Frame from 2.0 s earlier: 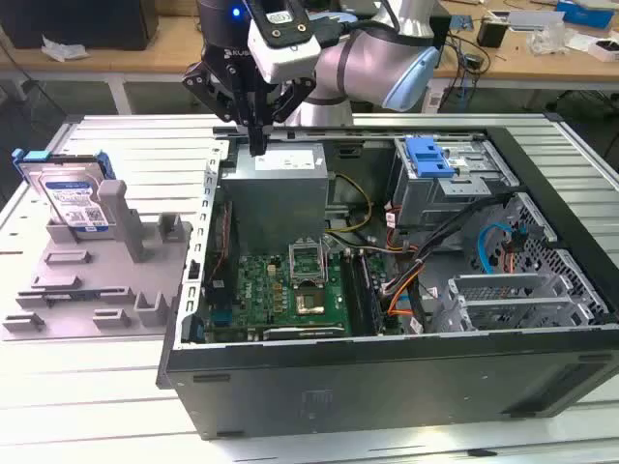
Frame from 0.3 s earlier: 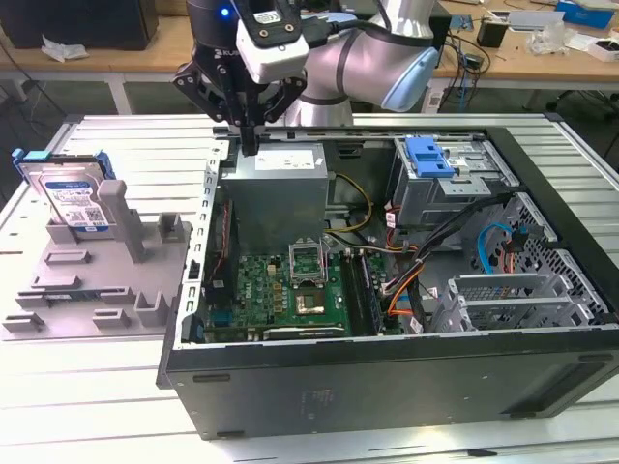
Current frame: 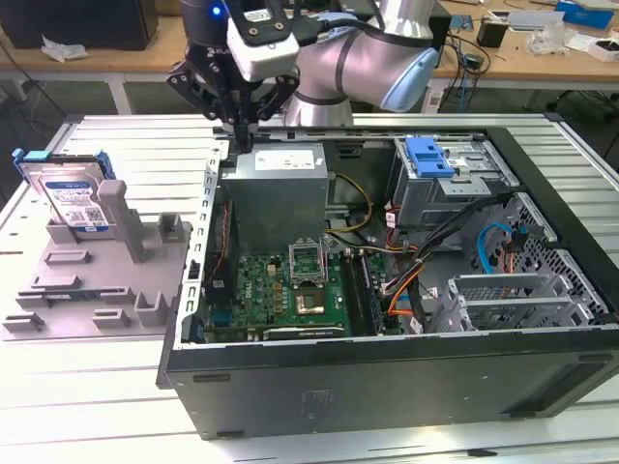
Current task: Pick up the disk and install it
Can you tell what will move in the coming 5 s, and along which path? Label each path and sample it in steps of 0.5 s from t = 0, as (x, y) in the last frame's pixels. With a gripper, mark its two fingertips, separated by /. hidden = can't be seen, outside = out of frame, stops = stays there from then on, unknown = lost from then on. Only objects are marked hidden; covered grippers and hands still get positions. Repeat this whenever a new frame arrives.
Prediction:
gripper: (249, 154)/(249, 154) (235, 152)/(235, 152) (213, 152)/(212, 152) (194, 152)/(194, 152) (176, 152)/(176, 152) (161, 152)/(161, 152) (147, 151)/(146, 151) (130, 149)/(130, 149) (116, 148)/(116, 148) (96, 146)/(96, 146) (82, 144)/(81, 144)

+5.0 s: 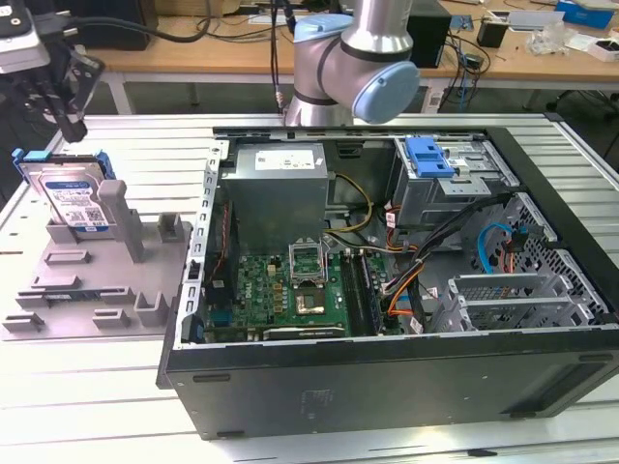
gripper: (82, 144)/(81, 144) (69, 142)/(69, 142) (62, 138)/(62, 138) (59, 134)/(59, 134) stops

